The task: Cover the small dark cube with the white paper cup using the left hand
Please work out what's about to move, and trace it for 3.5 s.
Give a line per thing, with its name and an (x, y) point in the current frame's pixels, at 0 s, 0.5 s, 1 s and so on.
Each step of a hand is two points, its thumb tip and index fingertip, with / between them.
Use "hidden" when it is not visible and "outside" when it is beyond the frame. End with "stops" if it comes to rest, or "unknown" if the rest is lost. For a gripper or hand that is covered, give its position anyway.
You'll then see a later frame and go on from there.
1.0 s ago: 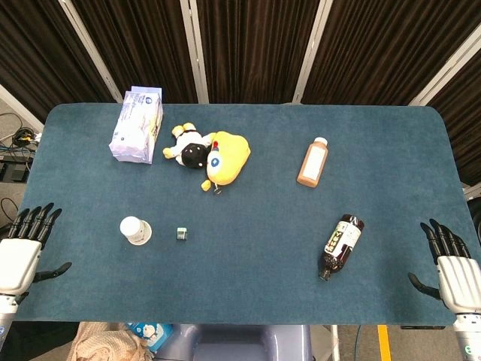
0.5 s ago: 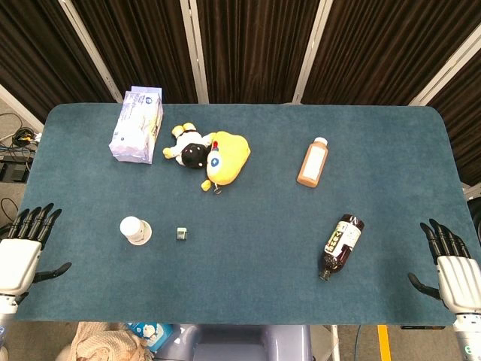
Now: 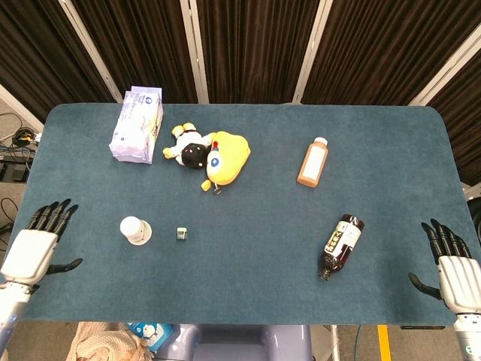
white paper cup: (135, 230) (135, 230) (137, 230) (146, 227) (162, 225) (180, 227) (181, 232) (181, 232)
left robot hand: (82, 259)/(77, 205) (114, 243)/(118, 196) (133, 237)/(136, 204) (145, 235)/(145, 211) (159, 234)/(161, 209) (177, 235)/(180, 211) (172, 247)/(181, 203) (134, 241)/(134, 189)

